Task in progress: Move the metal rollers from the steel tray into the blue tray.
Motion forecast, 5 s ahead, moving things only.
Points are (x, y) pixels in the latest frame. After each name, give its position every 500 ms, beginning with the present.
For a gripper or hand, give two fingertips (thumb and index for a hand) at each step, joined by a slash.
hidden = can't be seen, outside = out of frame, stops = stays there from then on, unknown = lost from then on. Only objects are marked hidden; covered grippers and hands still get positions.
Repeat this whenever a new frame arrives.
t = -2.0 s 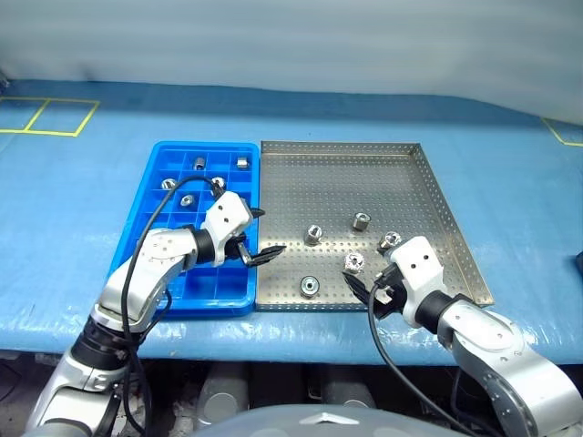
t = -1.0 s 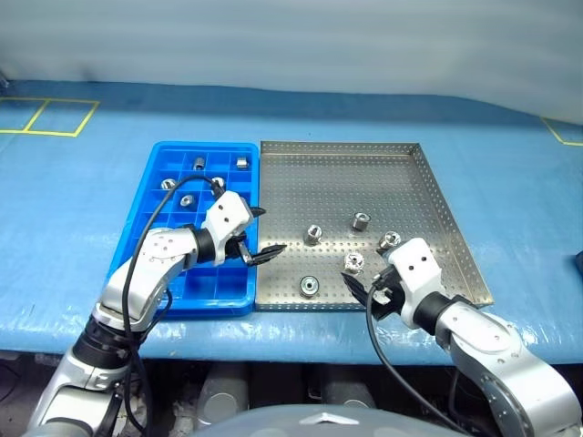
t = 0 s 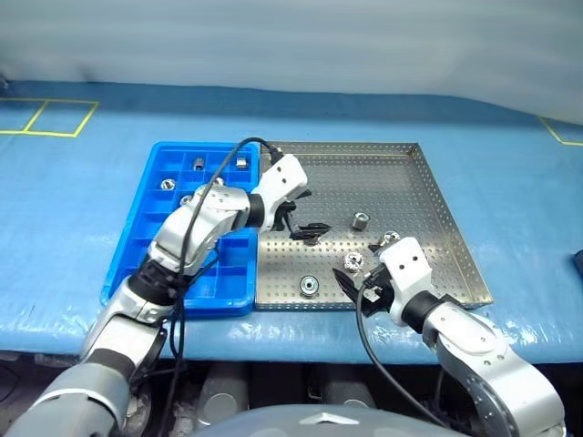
metal roller: (312, 236) (309, 234) (301, 208) (293, 183) (240, 179) (191, 195) (169, 215) (169, 223) hidden hidden (144, 238)
metal roller: hidden hidden hidden hidden hidden (409, 280) (412, 282) (412, 282) (408, 279) (401, 275) (393, 271)
left gripper: (312, 192)/(332, 227) (318, 211)/(334, 234) (309, 194)/(324, 210) (301, 178)/(313, 186) (240, 172)/(255, 177) (183, 188)/(200, 192) (158, 207)/(177, 211) (184, 195)/(221, 203) (252, 179)/(287, 199) (296, 202)/(320, 230) (340, 225)/(353, 261)
right gripper: (332, 268)/(368, 246) (334, 269)/(371, 249) (330, 265)/(367, 245) (325, 261)/(363, 240) (304, 266)/(336, 240) (281, 274)/(310, 241) (270, 280)/(297, 243) (286, 278)/(314, 244) (315, 276)/(347, 248) (327, 282)/(362, 257) (339, 288)/(377, 267)

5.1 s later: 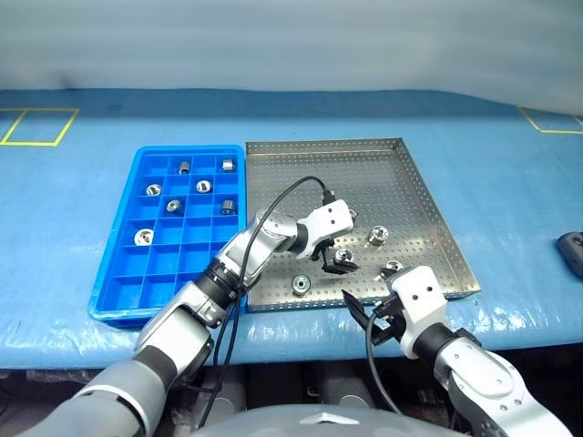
metal roller: (144, 238) (142, 239) (144, 237) (155, 231) hidden hidden (192, 214) (167, 225) (141, 237) (126, 244) (127, 243)
metal roller: (343, 258) (344, 250) (332, 208) (255, 166) (208, 197) (200, 225) (207, 244) (185, 253) (164, 263) (152, 269) (153, 270)
metal roller: (349, 217) (347, 217) hidden (364, 222) (381, 229) (390, 233) (393, 234) (370, 227) (347, 220) (334, 215) (335, 213)
metal roller: (377, 236) (376, 235) (379, 236) (393, 243) (410, 252) (419, 257) (422, 259) (399, 247) (377, 236) (365, 230) (365, 230)
metal roller: (392, 270) (391, 269) hidden (403, 276) hidden hidden (435, 297) (413, 284) (391, 272) (378, 264) hidden
metal roller: (301, 285) (300, 285) (301, 285) (311, 287) (321, 289) hidden hidden hidden hidden (291, 284) (291, 284)
left gripper: (349, 229)/(360, 268) (349, 240)/(353, 265) (333, 203)/(345, 218) (249, 160)/(270, 169) (202, 190)/(221, 198) (191, 216)/(216, 224) (191, 215)/(233, 226) (252, 202)/(287, 217) (314, 189)/(341, 208) (336, 196)/(356, 209) (330, 204)/(346, 216)
right gripper: (342, 290)/(380, 269) (339, 285)/(378, 265) (324, 278)/(360, 253) (285, 267)/(311, 232) (262, 273)/(282, 232) (257, 278)/(276, 237) (259, 283)/(279, 240) (289, 279)/(317, 246) (318, 275)/(356, 252) (334, 269)/(376, 251) (325, 265)/(367, 245)

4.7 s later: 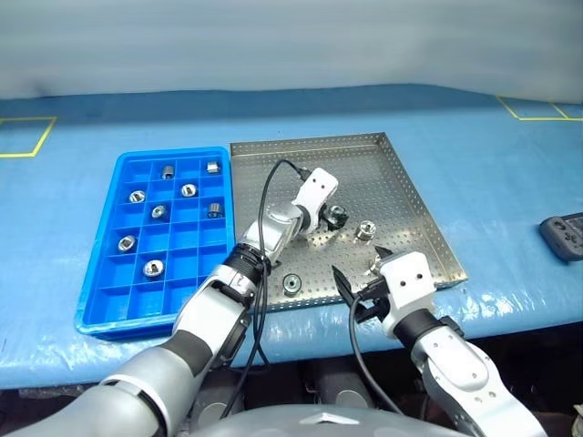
metal roller: (128, 243) (127, 243) (127, 243) (138, 237) hidden hidden (243, 198) (238, 199) (232, 200) (229, 200) (182, 215)
metal roller: (153, 269) (154, 271) (154, 271) hidden (203, 247) (226, 240) (255, 231) (249, 231) (242, 231) (239, 230) hidden
metal roller: (335, 215) (335, 212) (344, 196) (310, 165) (236, 179) (196, 213) (190, 235) (197, 235) (204, 236) (209, 236) hidden
metal roller: (365, 230) (365, 230) (365, 230) (376, 234) (402, 248) (441, 274) (474, 300) (469, 295) (464, 291) (451, 281) (417, 257)
metal roller: (379, 265) hidden hidden (396, 271) (415, 283) (450, 314) (479, 343) (474, 339) (469, 334) (466, 331) hidden
metal roller: (291, 284) (291, 284) (291, 284) (299, 285) (318, 288) (346, 298) (368, 309) (363, 308) (358, 306) (350, 301) (327, 291)
left gripper: (332, 205)/(348, 217) (330, 204)/(345, 215) (337, 191)/(351, 201) (302, 166)/(318, 174) (226, 183)/(245, 191) (185, 218)/(206, 224) (179, 238)/(202, 243) (187, 233)/(217, 242) (194, 228)/(231, 241) (217, 210)/(255, 229) (275, 179)/(307, 207)
right gripper: (332, 265)/(374, 246) (321, 264)/(363, 245) (312, 263)/(354, 243) (298, 258)/(334, 232) (263, 260)/(288, 224) (240, 271)/(256, 227) (233, 278)/(249, 233) (239, 276)/(257, 232) (244, 274)/(264, 232) (270, 262)/(296, 226) (335, 235)/(375, 222)

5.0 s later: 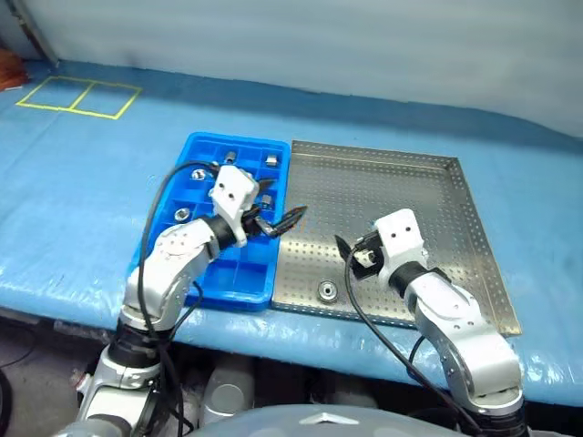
metal roller: (182, 215) (154, 229) (143, 234) (143, 234) (151, 230) hidden hidden (245, 197) (243, 197) (240, 198) (194, 213)
metal roller: hidden (165, 262) (165, 262) (166, 262) (172, 259) hidden hidden (254, 229) (253, 230) (251, 231) (210, 244)
metal roller: hidden (127, 290) (127, 290) (128, 290) (133, 285) hidden hidden (218, 238) (216, 239) hidden (145, 274)
metal roller: (417, 257) (392, 242) (379, 237) (375, 237) (340, 202) (295, 192) (283, 194) (279, 197) (282, 208) (284, 215) (245, 222)
metal roller: hidden (393, 272) hidden hidden hidden (422, 290) (443, 310) (469, 336) (478, 346) (476, 342) hidden
metal roller: (327, 291) (309, 288) (302, 286) (302, 286) (307, 287) (319, 289) (338, 298) (359, 308) hidden (363, 307) (334, 296)
left gripper: (275, 179)/(307, 207) (309, 212)/(335, 246) (322, 229)/(346, 266) (322, 235)/(346, 273) (279, 197)/(312, 221) (218, 192)/(257, 207) (203, 198)/(244, 211) (199, 204)/(241, 216) (204, 204)/(246, 216) (216, 197)/(256, 211) (259, 198)/(294, 221)
right gripper: (335, 235)/(375, 222) (359, 232)/(400, 223) (367, 231)/(401, 226) (366, 233)/(387, 229) (332, 200)/(351, 193) (285, 195)/(303, 183) (273, 198)/(291, 185) (270, 202)/(287, 188) (273, 212)/(290, 199) (276, 211)/(300, 195) (319, 221)/(354, 208)

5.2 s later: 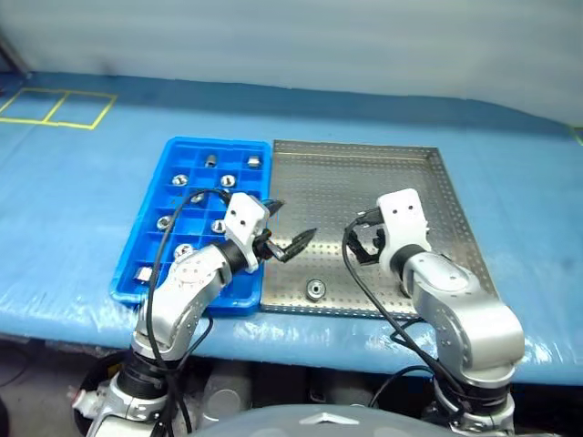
metal roller: (165, 222) (144, 234) (144, 234) (144, 234) (147, 233) (153, 229) (156, 229) (157, 228) (168, 222) (189, 213) (204, 208)
metal roller: (184, 252) (166, 262) (166, 262) (166, 262) (168, 262) (174, 259) (176, 258) (177, 257) (186, 252) (204, 244) (218, 239)
metal roller: (145, 274) (128, 290) (128, 290) (128, 290) (129, 289) (136, 284) (138, 282) (139, 281) (144, 276) hidden hidden
metal roller: (220, 227) (202, 234) (202, 234) (202, 234) (204, 233) (210, 231) (211, 230) (213, 230) (223, 227) (240, 222) (255, 220)
metal roller: hidden (395, 272) (394, 261) (347, 239) (340, 235) (347, 237) (348, 239) (341, 232) (307, 202) (271, 212) (271, 231)
metal roller: (315, 290) (302, 288) (302, 288) (302, 288) (302, 287) (308, 288) (309, 288) (310, 288) (318, 290) (331, 293) (342, 297)
left gripper: (284, 202)/(317, 229) (309, 224)/(336, 259) (307, 227)/(335, 261) (305, 226)/(333, 260) (294, 218)/(324, 246) (282, 213)/(314, 239) (281, 214)/(313, 239) (270, 213)/(303, 236) (225, 213)/(262, 231) (204, 219)/(242, 238) (211, 218)/(251, 235)
right gripper: (348, 230)/(387, 221) (373, 260)/(413, 255) (374, 264)/(414, 259) (373, 263)/(412, 258) (366, 234)/(406, 228) (335, 217)/(373, 209) (334, 240)/(360, 229) (330, 234)/(349, 224) (298, 208)/(315, 195) (264, 219)/(278, 203) (264, 240)/(280, 222)
human hand: outside (438, 213)/(430, 207) (394, 269)/(380, 258) (384, 225)/(375, 208) outside outside outside outside outside outside outside

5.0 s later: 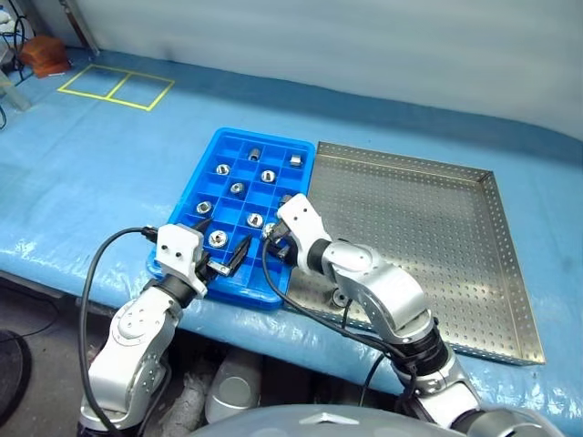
metal roller: (204, 208) (199, 210) (167, 223) (164, 225) (165, 224) (167, 223) (179, 218) (221, 205) (242, 200) (237, 201) (197, 210)
metal roller: (218, 239) hidden (183, 252) (181, 254) (182, 253) (184, 252) (196, 247) (232, 235) (251, 230) (246, 231) (210, 241)
metal roller: hidden (174, 257) (144, 274) (142, 276) (144, 275) (144, 275) hidden (202, 242) (214, 239) (209, 241) hidden
metal roller: (255, 220) (249, 221) hidden (218, 228) (219, 228) (221, 227) (231, 224) (269, 219) (288, 218) (283, 218) (247, 220)
metal roller: (271, 231) (269, 249) (243, 249) (241, 250) hidden (245, 250) (253, 248) hidden hidden hidden (264, 246)
metal roller: (342, 297) (337, 295) (315, 290) (314, 289) (317, 287) (317, 269) (287, 223) (254, 249) (262, 261) (257, 268) (230, 277)
left gripper: (211, 218)/(251, 235) (236, 208)/(272, 229) (255, 209)/(289, 234) (263, 229)/(292, 258) (264, 242)/(290, 276) (249, 231)/(279, 261) (204, 210)/(245, 233) (181, 214)/(225, 228) (192, 206)/(235, 224) (207, 198)/(247, 218) (226, 195)/(261, 221)
right gripper: (264, 240)/(280, 222) (271, 236)/(299, 221) (300, 260)/(332, 243) (298, 280)/(326, 270) (305, 289)/(324, 276) (305, 274)/(323, 259) (274, 231)/(292, 213) (244, 259)/(257, 237) (252, 271)/(267, 249) (249, 269)/(273, 235) (264, 257)/(291, 227)
human hand: outside outside outside outside outside outside outside outside outside (490, 244)/(478, 234) (251, 217)/(248, 208)

